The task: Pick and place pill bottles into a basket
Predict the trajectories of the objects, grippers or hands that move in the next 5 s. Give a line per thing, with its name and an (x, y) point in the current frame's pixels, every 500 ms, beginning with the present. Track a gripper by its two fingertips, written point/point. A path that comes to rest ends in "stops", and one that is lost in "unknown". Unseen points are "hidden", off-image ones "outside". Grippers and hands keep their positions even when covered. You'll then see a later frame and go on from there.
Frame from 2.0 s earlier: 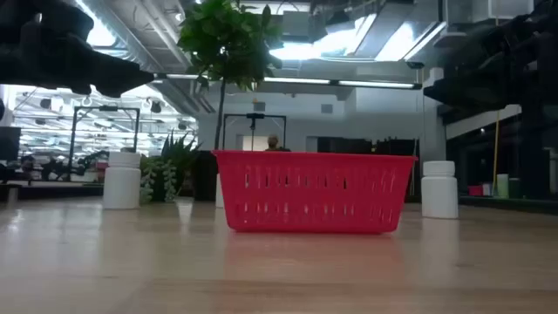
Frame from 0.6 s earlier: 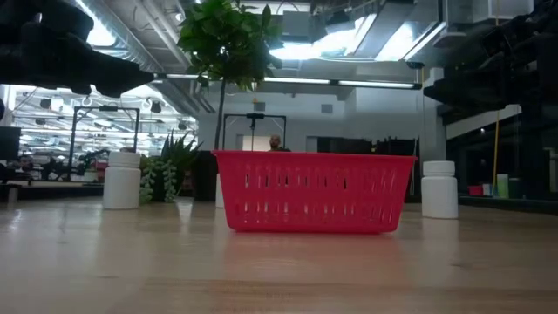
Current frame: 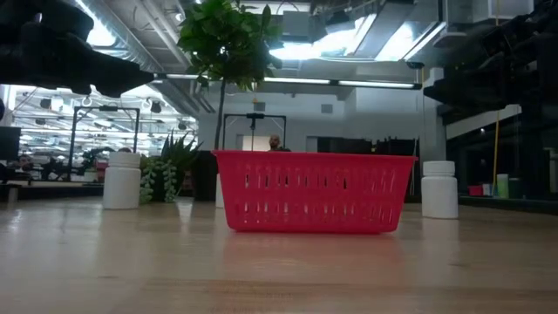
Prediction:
white pill bottle: hidden hidden hidden hidden hidden hidden hidden hidden hidden (353, 111) (339, 15)
robot's left gripper: (153, 77)/(139, 69) (153, 77)/(139, 69) (153, 53)/(139, 36) (152, 37)/(141, 11) (150, 57)/(151, 37) (152, 75)/(155, 58) (154, 89)/(156, 74) stops
robot's right gripper: (439, 81)/(429, 89) (439, 76)/(429, 81) (439, 30)/(430, 46) outside (422, 10)/(421, 28) (389, 52)/(403, 67) (375, 151)/(395, 156) (376, 189)/(395, 189) (388, 190)/(397, 189) (361, 153)/(367, 159) outside/(347, 13)

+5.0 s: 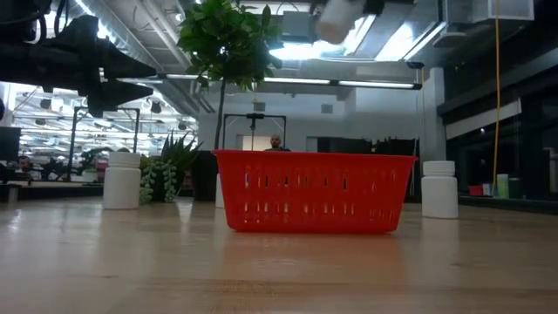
white pill bottle: (339, 15) (328, 63) (347, 154) (338, 166) (336, 172) (339, 181) (341, 186) stops
robot's right gripper: outside/(347, 13) (333, 54)/(334, 72) (353, 152)/(351, 157) (338, 164)/(339, 167) (339, 167)/(341, 169) (340, 166)/(344, 170) (356, 97)/(360, 100) (407, 82)/(414, 99) (432, 133)/(447, 146) (437, 184)/(451, 185) (442, 188)/(450, 191)

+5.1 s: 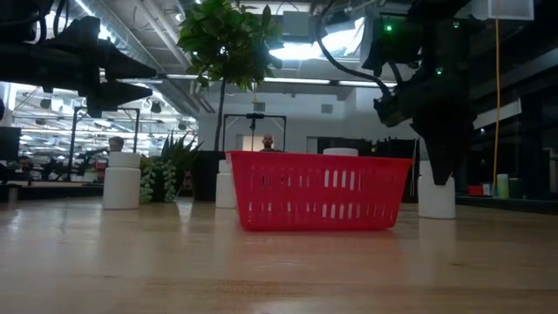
white pill bottle: (437, 189) (373, 116) (326, 77) (304, 95) (297, 128) (300, 160) (303, 176) (289, 184) stops
robot's right gripper: (440, 186)/(446, 188) (368, 101)/(374, 111) (346, 56)/(350, 69) (311, 71)/(314, 84) (314, 120)/(316, 128) (320, 157)/(320, 162) (323, 164)/(322, 168) (323, 163)/(321, 169) (296, 102)/(301, 111) outside outside

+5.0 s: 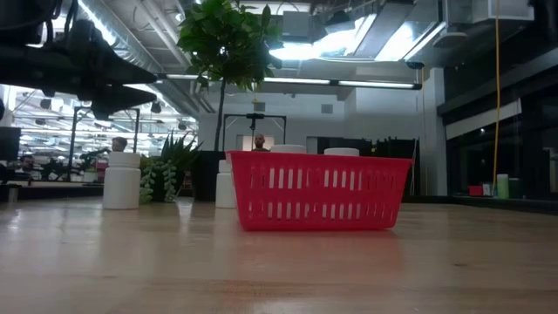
white pill bottle: hidden hidden hidden hidden hidden hidden (341, 59) (345, 81) (352, 115) (359, 168) (358, 177)
robot's right gripper: outside outside outside outside outside (444, 46)/(430, 66) (348, 20)/(341, 42) (357, 89)/(352, 107) (360, 106)/(360, 122) (363, 163)/(365, 170) (368, 157)/(370, 172)

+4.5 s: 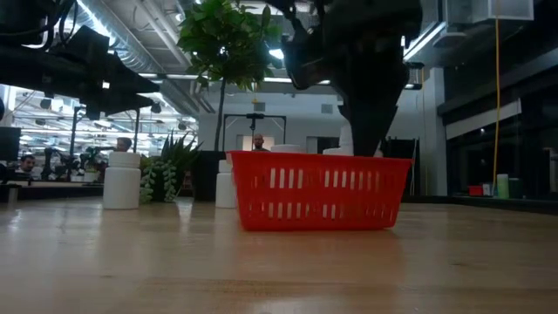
red plastic basket: (318, 190) (328, 191) (337, 191) stops
white pill bottle: (340, 185) (346, 185) (353, 186) stops
white pill bottle: (289, 184) (294, 184) (301, 184) (305, 184) stops
white pill bottle: (359, 167) (358, 176) (358, 183) (363, 183) stops
white pill bottle: (230, 184) (230, 184) (230, 184) (230, 184) (230, 184) (230, 184) (230, 184) (230, 183) (231, 182) (239, 123) (261, 48)
robot's right gripper: (363, 162)/(365, 170) (368, 158)/(370, 172) (391, 140)/(393, 160) (259, 6)/(275, 40) (237, 49)/(252, 68) (233, 141)/(246, 148) (217, 162)/(231, 168) (217, 167)/(227, 172) (217, 165)/(221, 169) (228, 104)/(231, 112) (254, 9)/(256, 28)

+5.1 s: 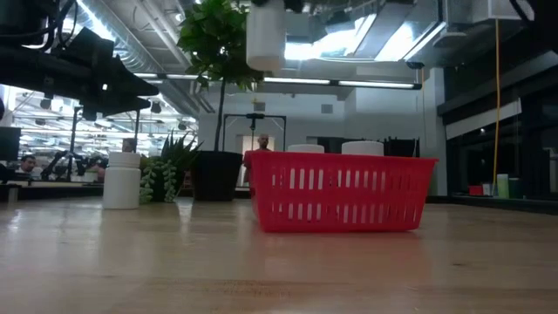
red plastic basket: (340, 191) (340, 191) (340, 191) (330, 191) (324, 191) stops
white pill bottle: (305, 184) (305, 184) (305, 184) (298, 184) (294, 183) stops
white pill bottle: (363, 183) (363, 183) (363, 183) (355, 183) (350, 182) stops
white pill bottle: (266, 33) (274, 78) (282, 123) (275, 161) (273, 177) stops
robot's right gripper: outside/(257, 16) outside/(253, 15) (262, 93)/(265, 105) (245, 132)/(251, 141) (237, 133)/(253, 151) outside/(259, 7) (356, 4)/(352, 25) (465, 21)/(439, 54) (478, 49)/(454, 70) (474, 53)/(451, 73) (474, 53)/(452, 73)

